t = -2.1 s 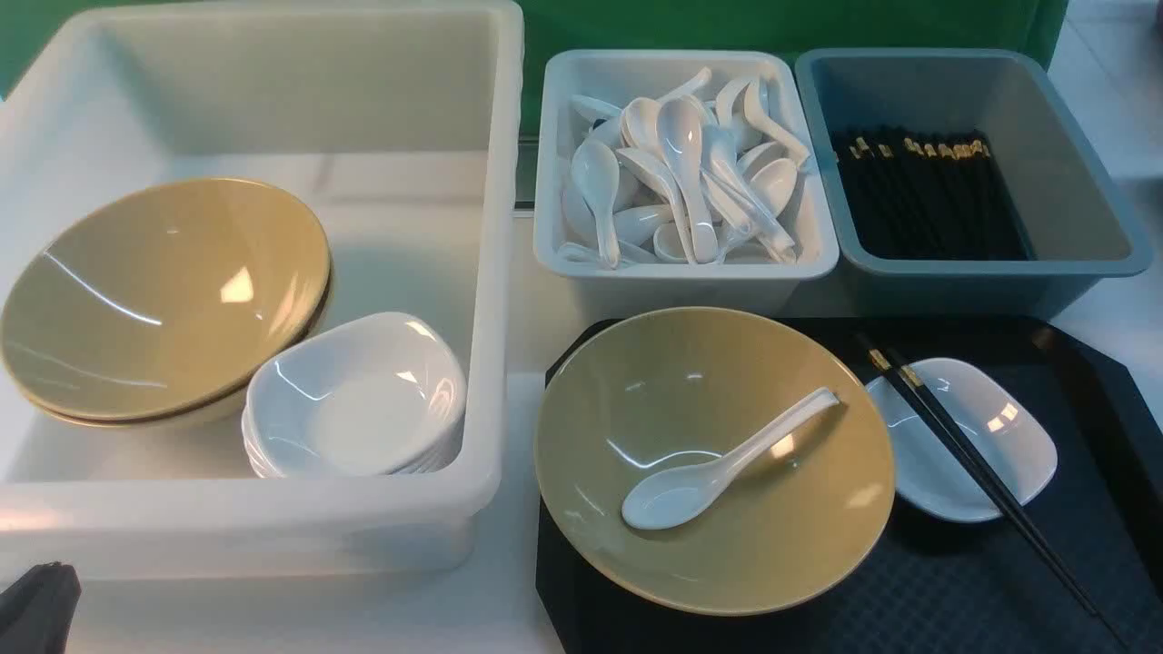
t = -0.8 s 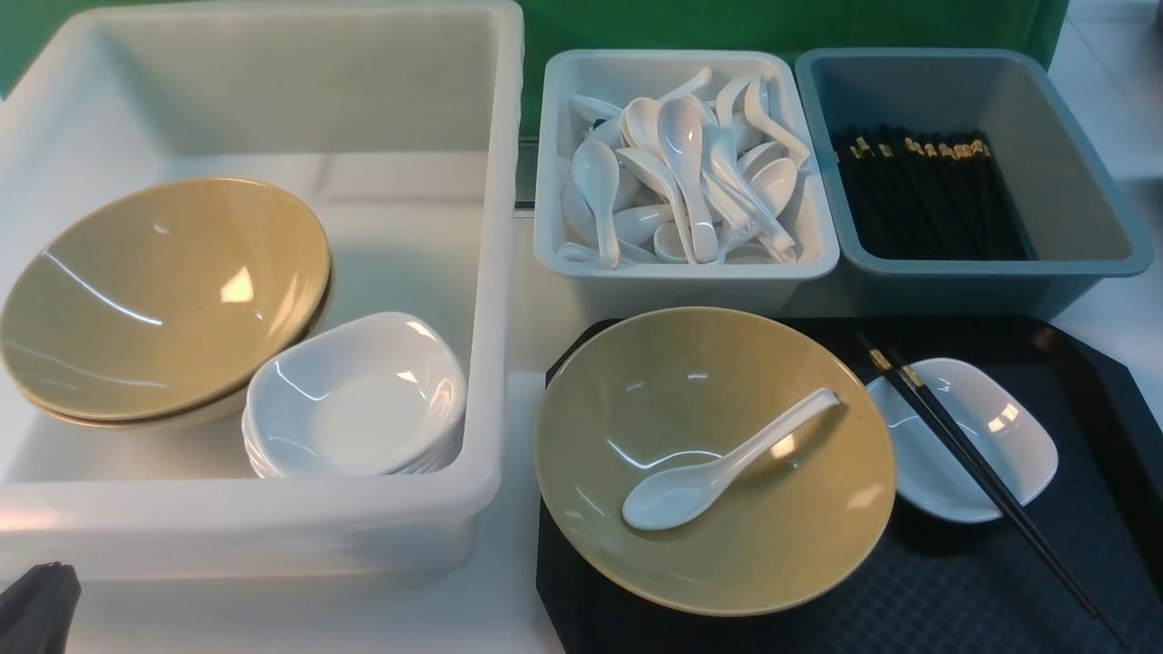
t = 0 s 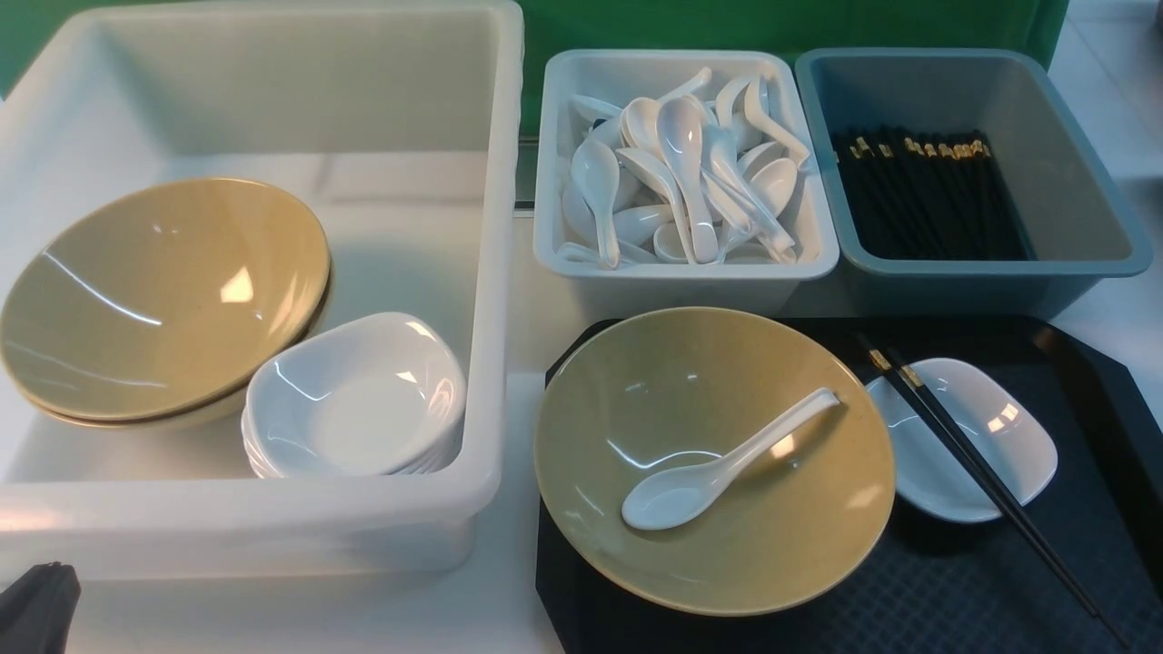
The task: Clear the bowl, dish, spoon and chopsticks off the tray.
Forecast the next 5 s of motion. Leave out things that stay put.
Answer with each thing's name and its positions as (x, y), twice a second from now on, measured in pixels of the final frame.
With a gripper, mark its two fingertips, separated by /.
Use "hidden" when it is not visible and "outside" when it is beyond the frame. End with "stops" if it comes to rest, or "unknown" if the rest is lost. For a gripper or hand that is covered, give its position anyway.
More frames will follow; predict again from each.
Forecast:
black chopsticks with gold bands: (987, 478) (987, 478) (987, 478) (987, 478) (987, 478) (988, 478) (1001, 467) (1014, 182) (924, 153) (917, 193) hidden
robot's left gripper: (63, 587)/(63, 587) (71, 515)/(71, 515) (63, 480)/(63, 480) (133, 387)/(133, 387) (478, 521)/(478, 521) (507, 559)/(507, 559) (494, 549)/(494, 549) (509, 517)/(509, 517) (520, 517)/(520, 517) (397, 549)/(397, 549) outside
robot's right gripper: outside outside outside outside (1004, 436)/(1030, 423) (915, 458)/(970, 424) (967, 473)/(984, 463) (978, 103)/(1000, 95) (920, 25)/(960, 24) (885, 83)/(953, 62) (788, 475)/(784, 394)

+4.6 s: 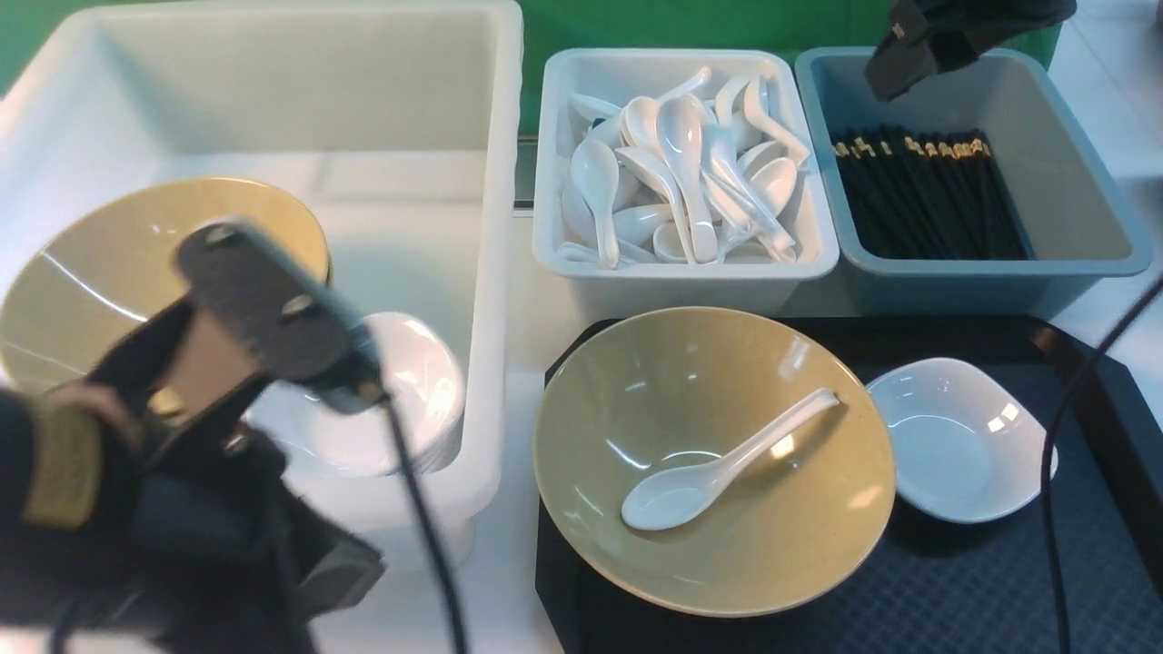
white soup spoon: (720, 467) (720, 467) (717, 447) (704, 346) (692, 244) (681, 163) stops
large tan bowl: (714, 461) (714, 461) (714, 461) (714, 461) (714, 461) (714, 461) (714, 461) (714, 461) (728, 460) (624, 310) (286, 140)
robot's left gripper: (365, 573)/(365, 573) outside outside outside (342, 605)/(342, 605) (344, 613)/(344, 613) (549, 331)/(565, 343) (602, 307)/(651, 334) (614, 364)/(645, 382) (590, 170)/(592, 171) outside
robot's right gripper: (873, 87)/(939, 60) (783, 514)/(767, 431) (754, 495)/(729, 426) (780, 439)/(771, 419) (676, 71)/(693, 57) (681, 68)/(758, 50) (852, 128)/(902, 86) outside outside outside (925, 290)/(928, 285)

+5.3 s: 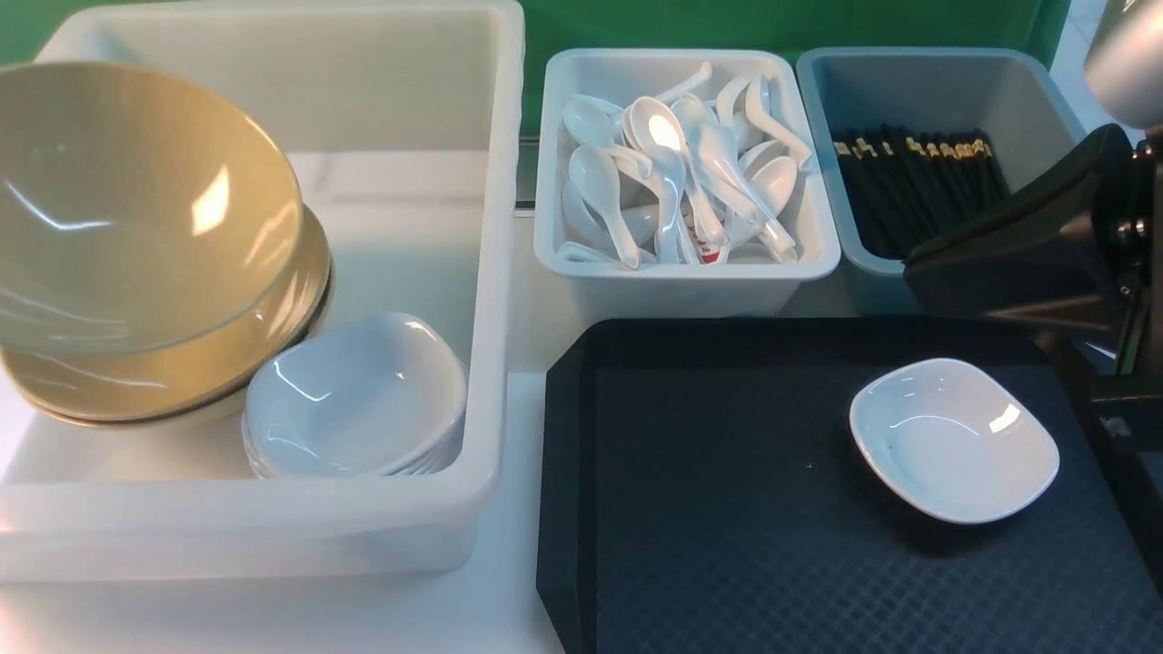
large tan bowl: (109, 207) (143, 266) (158, 285) stops
small white dish: (954, 440) (954, 440) (954, 440) (954, 440) (954, 440) (894, 437) (603, 273) (378, 318) (363, 332) (350, 363) (353, 387)
robot's left gripper: outside outside/(8, 300) outside (580, 262)/(659, 286) (834, 375)/(903, 404) (873, 409)/(878, 411) (551, 168)/(552, 169) (295, 327)/(301, 327) (284, 336)/(299, 336) (271, 349)/(279, 350) (236, 378)/(311, 395)
robot's right gripper: (921, 285)/(924, 279) (922, 288)/(924, 282) (919, 279)/(922, 272) (1117, 341)/(1121, 336) outside outside (990, 297)/(995, 289) (852, 262)/(856, 256) (838, 276)/(842, 270) (841, 293)/(846, 286) (840, 293)/(844, 287)

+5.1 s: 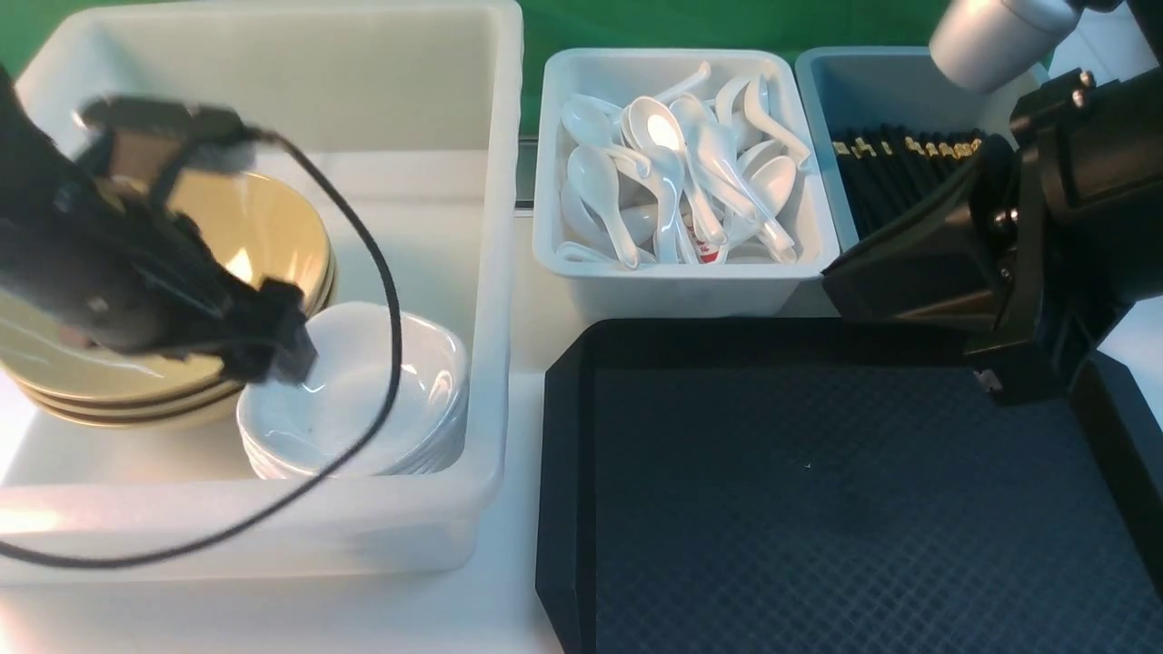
robot's left gripper: (207, 346)/(301, 367) outside outside outside outside outside outside outside outside (30, 537)/(30, 537) (59, 589)/(59, 589)
robot's right gripper: (840, 295)/(844, 288) (1015, 185)/(1020, 176) outside outside outside outside outside stops

